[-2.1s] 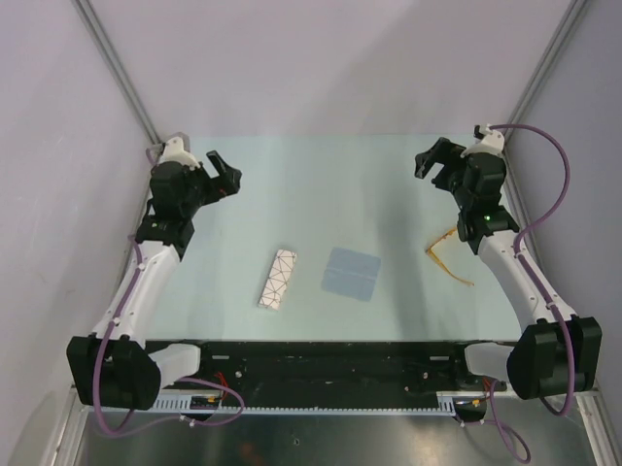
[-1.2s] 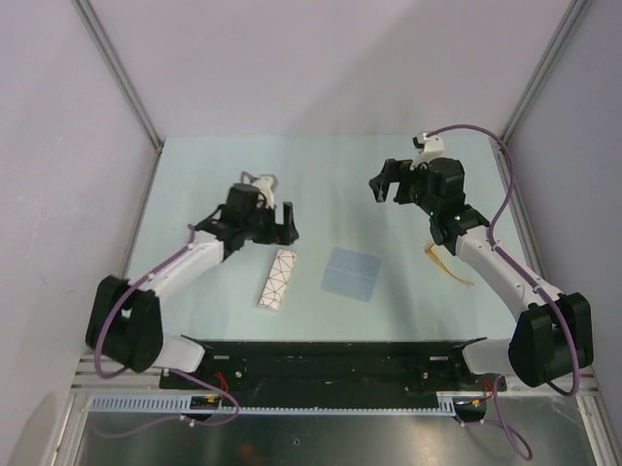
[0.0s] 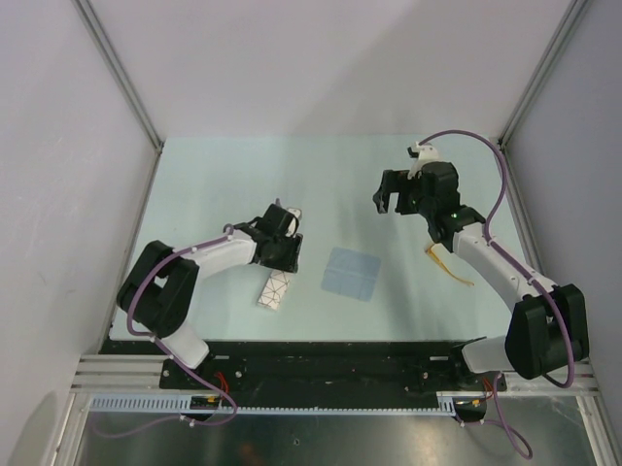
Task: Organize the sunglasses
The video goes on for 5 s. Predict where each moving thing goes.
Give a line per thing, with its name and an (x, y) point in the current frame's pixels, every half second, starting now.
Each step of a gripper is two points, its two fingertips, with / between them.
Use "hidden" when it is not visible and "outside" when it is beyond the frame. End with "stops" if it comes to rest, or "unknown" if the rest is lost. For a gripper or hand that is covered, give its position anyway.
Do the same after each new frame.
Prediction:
white patterned sunglasses case: (278, 280) (291, 244) (313, 152) (324, 150) (330, 156) (331, 157) (330, 160) (325, 166) (318, 171) (316, 175) (315, 190)
robot's left gripper: (280, 266)/(294, 269) (292, 226)/(308, 229) (315, 129)/(328, 131) (330, 126)/(339, 130) (338, 133)/(346, 137) (339, 134)/(347, 139) (340, 136)/(345, 144) (319, 138)/(324, 148) (316, 149)/(321, 155) (310, 152)/(319, 156) (307, 170)/(318, 170)
robot's right gripper: (375, 197)/(406, 194) (373, 194)/(403, 192) (350, 188)/(369, 178) (333, 181)/(345, 160) (323, 183)/(333, 162) (321, 180)/(327, 164) (328, 183)/(329, 179) (333, 185)/(333, 181) (334, 181)/(334, 176) (325, 175)/(340, 161) (315, 187)/(336, 178)

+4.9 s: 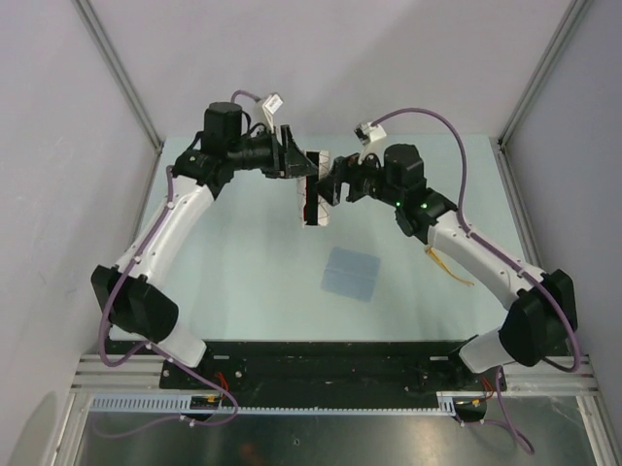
white patterned sunglasses case: (314, 188) (319, 198) (323, 219) (317, 230) (310, 228) (304, 231) (301, 238) stops
robot's left gripper: (307, 169)/(318, 169) (310, 176)/(321, 175) (320, 208)/(330, 205) (312, 219)/(321, 214) (305, 215)/(313, 209) (296, 212)/(303, 206) (291, 224)/(299, 217) (273, 228)/(288, 220) (278, 230)/(296, 225) (282, 250)/(300, 246) (284, 258)/(301, 257)
robot's right gripper: (315, 185)/(337, 175) (322, 192)/(331, 190) (329, 213)/(339, 212) (323, 221)/(334, 220) (314, 223)/(326, 221) (304, 220)/(316, 218) (301, 229)/(313, 226) (302, 235)/(315, 231) stops

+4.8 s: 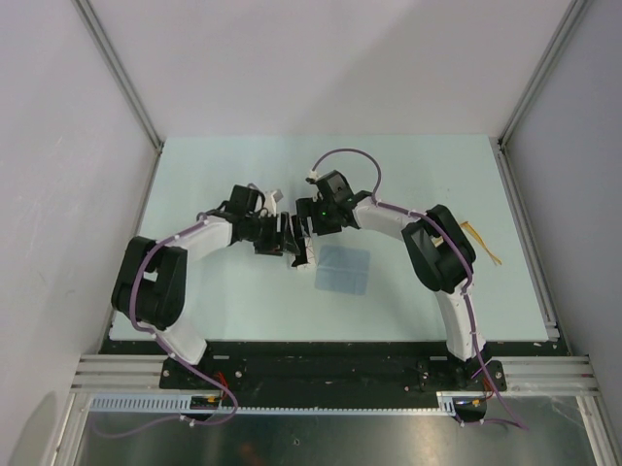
white patterned sunglasses case: (300, 241) (298, 241) (297, 241) (293, 236) (285, 231) (280, 229) stops
robot's left gripper: (283, 254)/(299, 252) (281, 258)/(294, 257) (282, 256)/(284, 256) (278, 247)/(278, 247) (266, 234)/(266, 234) (261, 233)/(267, 234) (247, 219)/(270, 221) (279, 217)/(301, 219) (285, 222)/(305, 223) (291, 228)/(302, 229) (294, 223)/(295, 223)
robot's right gripper: (298, 236)/(318, 233) (302, 234)/(321, 232) (306, 234)/(322, 232) (309, 232)/(327, 230) (310, 214)/(334, 213) (324, 216)/(349, 217) (339, 222)/(365, 223) (346, 226)/(372, 228) (350, 230)/(375, 231) (357, 229)/(381, 232) (359, 228)/(383, 231)

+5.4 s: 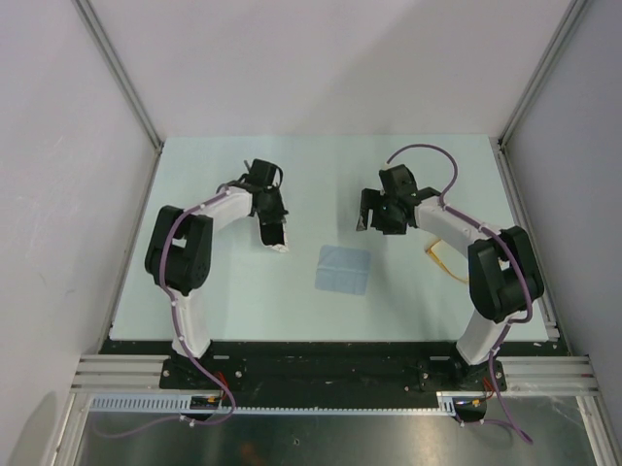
white patterned sunglasses case: (272, 224) (279, 222) (287, 219) stops
robot's left gripper: (283, 221)/(283, 221) (286, 216)/(286, 216) (286, 208)/(286, 205) (287, 210)/(287, 199) (280, 202)/(286, 185) (303, 209)/(321, 205) (312, 247)/(328, 247) (319, 244)/(329, 245) (324, 247)/(331, 248) (324, 245)/(328, 246) (325, 245)/(326, 245)
robot's right gripper: (359, 228)/(383, 231) (360, 230)/(385, 233) (363, 230)/(388, 233) (365, 229)/(390, 233) (366, 229)/(391, 232) (368, 234)/(384, 237) (364, 246)/(377, 248) (365, 249)/(378, 251) (366, 250)/(376, 251) (364, 252)/(369, 252) (363, 253)/(365, 253)

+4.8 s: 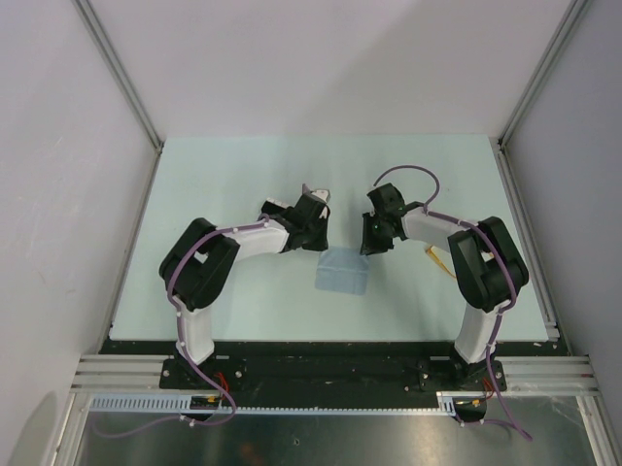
blue cleaning cloth: (343, 270) (342, 270) (342, 271) (342, 272) (342, 274) (342, 276) (342, 278) stops
robot's left gripper: (324, 245)/(327, 246) (326, 245)/(326, 245) (324, 248)/(324, 248) (324, 247)/(324, 247) (325, 250)/(325, 250) (329, 254)/(329, 254) (327, 258)/(327, 258) (326, 260)/(326, 260) (325, 266)/(325, 266) (321, 261)/(328, 264) (325, 259)/(332, 261)
robot's right gripper: (362, 253)/(365, 253) (364, 253)/(364, 253) (363, 253)/(363, 253) (363, 254)/(363, 254) (364, 256)/(364, 256) (367, 268)/(367, 268) (359, 269)/(359, 269) (360, 274)/(360, 274) (360, 275)/(360, 275) (354, 272)/(364, 271) (362, 266)/(366, 266)

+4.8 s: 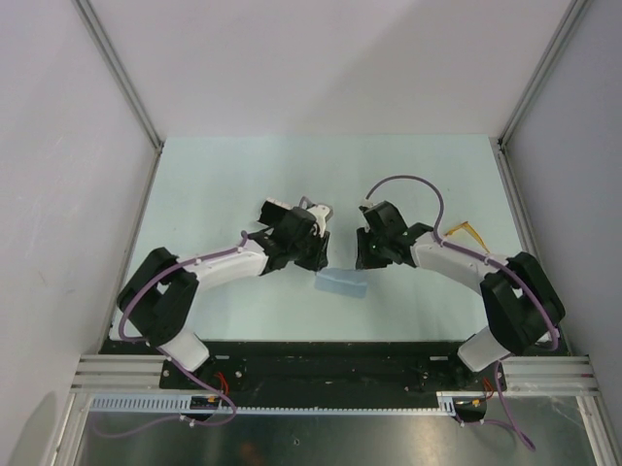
robot's left gripper: (320, 260)/(327, 263) (325, 261)/(333, 264) (326, 264)/(333, 267) (323, 253)/(331, 256) (322, 252)/(330, 255) (323, 256)/(333, 259) (328, 268)/(333, 269) (328, 273)/(332, 274) (330, 271)/(334, 273) (332, 268)/(336, 270) (332, 263)/(337, 265)
robot's right gripper: (358, 266)/(362, 265) (362, 268)/(366, 268) (358, 274)/(361, 273) (357, 280)/(361, 279) (349, 285)/(367, 280) (354, 279)/(370, 275) (360, 277)/(363, 276) (358, 283)/(361, 282) (362, 280)/(365, 279) (363, 277)/(366, 276) (364, 271)/(368, 271)

